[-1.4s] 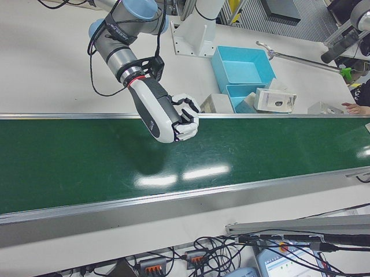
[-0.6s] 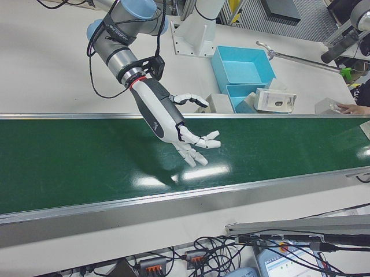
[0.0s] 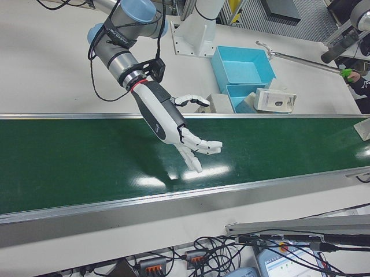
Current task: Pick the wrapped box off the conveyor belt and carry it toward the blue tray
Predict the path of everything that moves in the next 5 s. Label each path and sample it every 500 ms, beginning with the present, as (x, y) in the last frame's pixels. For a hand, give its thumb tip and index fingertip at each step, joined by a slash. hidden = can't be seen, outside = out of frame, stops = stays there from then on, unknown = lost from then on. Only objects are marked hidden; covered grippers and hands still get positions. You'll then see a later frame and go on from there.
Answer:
plastic-wrapped box with round hole: (364, 129) (362, 128) (361, 128) (359, 127) (356, 126) (353, 125) (350, 124) (348, 124) (344, 123) (340, 123) (336, 123)
wrapped white labelled box: (275, 101) (274, 100) (273, 100) (256, 95) (212, 84) (202, 81) stops
wrapped white labelled box: (217, 107) (216, 107) (215, 107) (215, 107) hidden hidden hidden hidden hidden (209, 110) (178, 106)
reacher tool with green handle: (305, 61) (310, 74) (314, 87) (318, 93) (322, 87) (322, 81) (320, 76) (318, 71) (291, 79) (262, 87) (252, 90)
white robot hand: (209, 104)/(222, 144) (207, 102)/(220, 142) (204, 99)/(218, 139) (204, 94)/(219, 134) (208, 85)/(225, 123) (208, 82)/(224, 120) (207, 82)/(222, 118) (206, 81)/(220, 116) (218, 85)/(233, 118) (230, 90)/(247, 120) (232, 98)/(248, 125)
human hand: (348, 77)/(346, 80) (350, 82)/(348, 86) (352, 87)/(349, 93) (353, 88)/(351, 95) (355, 84)/(354, 91) (354, 81)/(352, 89) (352, 79)/(349, 87) (350, 76)/(346, 85) (337, 71)/(333, 82) (323, 66)/(319, 79) (321, 68)/(318, 81)

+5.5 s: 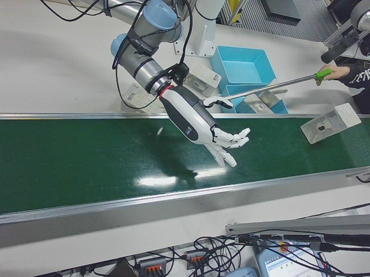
plastic-wrapped box with round hole: (331, 123) (324, 123) (319, 123) (315, 123) (308, 123) (301, 124) (295, 124) (289, 123) (284, 122) (279, 121) (275, 120)
wrapped white labelled box: (202, 80) (202, 80) (202, 80) (202, 80) (202, 80) (202, 80) (202, 80) (202, 79) (202, 79) (204, 76) (215, 58)
wrapped white labelled box: (143, 101) (145, 100) (148, 100) (161, 96) (224, 75) (292, 56) (298, 62) (277, 66) (255, 69) (237, 73) (238, 73)
reacher tool with green handle: (243, 94) (237, 97) (242, 90) (249, 80) (290, 68) (335, 60) (338, 64) (316, 65) (294, 67) (277, 65) (283, 48)
white robot hand: (232, 106)/(249, 130) (249, 99)/(266, 136) (259, 87)/(281, 129) (259, 97)/(279, 131) (258, 102)/(277, 137) (261, 103)/(280, 140) (265, 104)/(284, 136) (265, 105)/(284, 137) (265, 106)/(284, 139) (265, 107)/(284, 140) (269, 105)/(291, 139)
human hand: (319, 71)/(317, 84) (309, 97)/(302, 104) (307, 90)/(305, 97) (315, 77)/(314, 84) (340, 70)/(338, 77) (364, 68)/(360, 76) outside outside outside (340, 67)/(337, 75) (340, 56)/(337, 63)

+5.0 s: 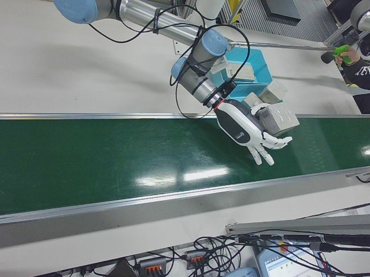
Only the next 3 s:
plastic-wrapped box with round hole: (275, 119) (278, 114) (279, 101) (279, 85) (280, 69) (265, 76) (250, 88)
wrapped white labelled box: (216, 57) (236, 52) hidden hidden hidden hidden hidden
reacher tool with green handle: (283, 47) (311, 45) (311, 48) (304, 52) (297, 56) stops
white robot hand: (269, 105)/(291, 138) (267, 103)/(291, 125) (267, 91)/(291, 109) (269, 76)/(291, 93) (270, 62)/(290, 76) (278, 51)/(299, 74) (286, 43)/(308, 75)
human hand: (341, 55)/(336, 62) (359, 58)/(352, 66) (355, 69)/(350, 78) (344, 83)/(343, 91) (333, 97)/(335, 105) (331, 101)/(334, 109) (332, 102)/(335, 110)

